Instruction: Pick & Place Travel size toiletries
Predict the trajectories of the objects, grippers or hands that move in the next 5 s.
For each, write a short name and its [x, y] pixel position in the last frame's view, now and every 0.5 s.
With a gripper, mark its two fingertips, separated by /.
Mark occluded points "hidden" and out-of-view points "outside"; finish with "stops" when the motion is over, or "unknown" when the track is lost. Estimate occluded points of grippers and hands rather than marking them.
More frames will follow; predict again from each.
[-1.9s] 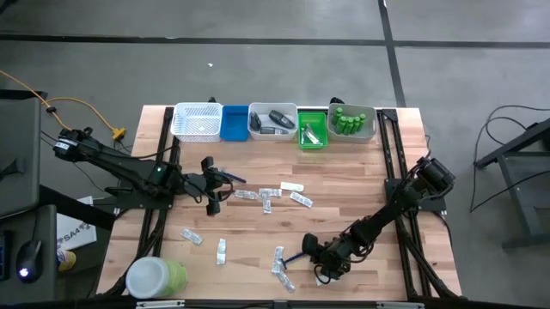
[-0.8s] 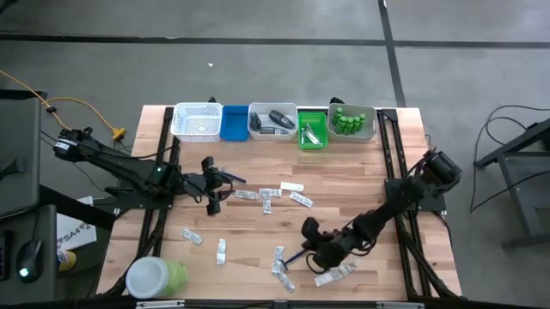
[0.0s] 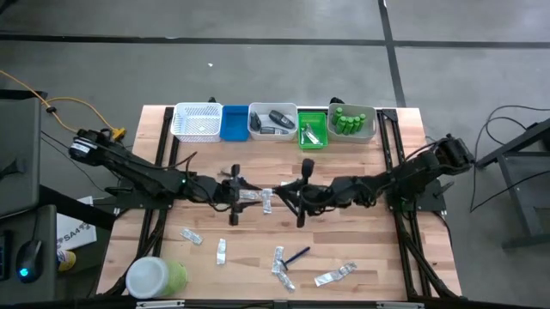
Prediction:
dark blue disposable razor: [288, 203] [283, 178] [278, 178] [273, 179] [267, 179] [265, 181] [263, 183] [263, 184] [263, 183] [263, 179] hidden
robot's left gripper: [263, 190]/[262, 201] [268, 192]/[266, 201] [268, 188]/[268, 194] [267, 185]/[267, 191] [267, 186]/[267, 191] [267, 184]/[267, 190] [267, 185]/[267, 190] [269, 183]/[268, 186] [269, 185]/[268, 186] [267, 176]/[267, 177] [249, 126]/[250, 127]
robot's right gripper: [273, 190]/[273, 190] [275, 156]/[275, 155] [270, 155]/[271, 155] [266, 159]/[266, 159] [260, 161]/[260, 160] [255, 165]/[255, 165] [255, 166]/[255, 166] [255, 166]/[255, 166] [255, 168]/[256, 166] [259, 166]/[265, 156] [284, 159]/[291, 147]

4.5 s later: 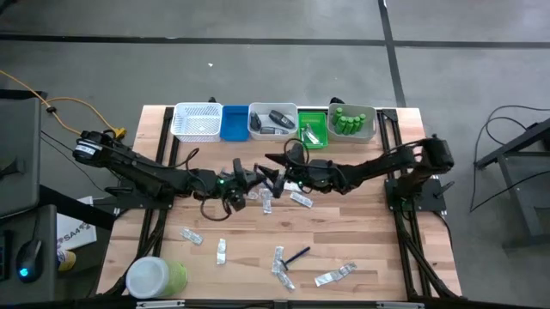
dark blue disposable razor: [263, 179] hidden hidden hidden hidden [239, 126] stops
robot's left gripper: [267, 176]/[267, 177] [249, 126]/[250, 127] [234, 110]/[236, 111] [235, 116]/[237, 117] [232, 117]/[237, 119] [242, 137]/[244, 139] [235, 149]/[236, 151] [222, 163]/[224, 164] [221, 167]/[225, 171] stops
robot's right gripper: [259, 166]/[265, 156] [284, 159]/[291, 147] [291, 159]/[297, 147] [291, 159]/[297, 147] [291, 162]/[297, 150] [297, 189]/[302, 176] [307, 203]/[313, 191] [314, 206]/[320, 196] stops

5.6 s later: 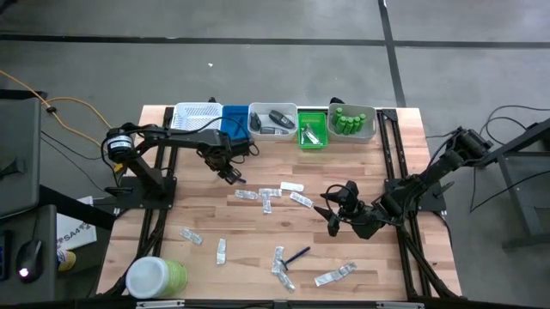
dark blue disposable razor: [232, 176] [232, 176] [232, 176] [232, 176] [232, 176] [231, 179] hidden hidden [231, 130] stops
robot's left gripper: [217, 168]/[222, 173] [218, 169]/[222, 174] [216, 168]/[224, 175] [214, 170]/[222, 177] [216, 169]/[222, 174] [218, 171]/[221, 174] [219, 172]/[220, 173] [227, 163]/[228, 164] [230, 121]/[230, 122] [228, 111]/[229, 112] [230, 109]/[230, 113]

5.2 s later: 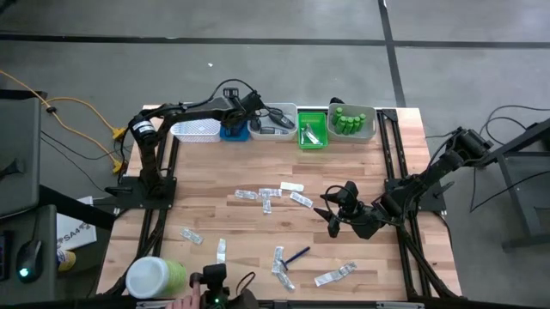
robot's left gripper: [229, 106]/[229, 113] [231, 108]/[231, 115] [236, 141]/[237, 148] [233, 167]/[236, 175] [228, 188]/[230, 196] [224, 196]/[226, 205] stops
robot's right gripper: [314, 208]/[320, 197] [314, 209]/[320, 197] [314, 215]/[319, 203] [302, 239]/[304, 226] [283, 258]/[286, 245] [275, 264]/[281, 251] [281, 268]/[286, 254] [280, 270]/[285, 256] [279, 268]/[284, 255] [280, 267]/[284, 256] [282, 265]/[283, 263]

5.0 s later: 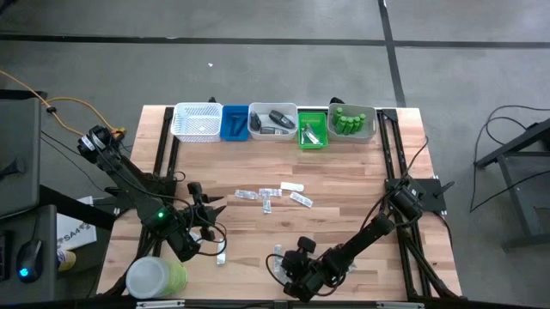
dark blue disposable razor: hidden hidden hidden hidden hidden hidden [286, 202] [283, 203] [280, 212] [276, 202] [267, 203]
robot's left gripper: [224, 197]/[226, 205] [224, 197]/[226, 206] [224, 198]/[226, 206] [225, 193]/[227, 201] [242, 192]/[244, 200] [246, 193]/[247, 201] [259, 192]/[260, 200] [264, 191]/[263, 206] [265, 189]/[263, 208] [264, 195]/[262, 209] [270, 196]/[268, 208]
robot's right gripper: [282, 265]/[283, 262] [282, 270]/[282, 269] [281, 269]/[281, 268] [278, 252]/[279, 251] [278, 235]/[279, 234] [277, 222]/[277, 221] [278, 214]/[278, 214] [278, 220]/[278, 220] [283, 231]/[282, 231] [274, 220]/[274, 220] [264, 220]/[264, 220]

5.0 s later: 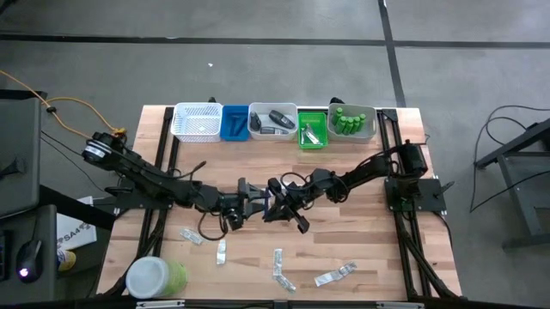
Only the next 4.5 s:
dark blue disposable razor: [266, 203] [266, 203] [266, 203] [267, 200] [260, 177] [249, 143] hidden hidden hidden [237, 124]
robot's left gripper: [271, 196]/[268, 207] [272, 198]/[271, 205] [272, 201]/[272, 202] [272, 203]/[272, 204] [268, 173]/[268, 175] [251, 132]/[252, 133] [236, 121]/[237, 122] [232, 121]/[237, 123] [240, 121]/[245, 125] [239, 139]/[243, 146]
robot's right gripper: [264, 220]/[264, 219] [264, 219]/[263, 218] [264, 219]/[263, 218] [265, 220]/[260, 212] [278, 210]/[268, 198] [291, 180]/[289, 167] [295, 183]/[294, 169] [296, 190]/[295, 176] [313, 213]/[316, 202] [345, 243]/[352, 235]

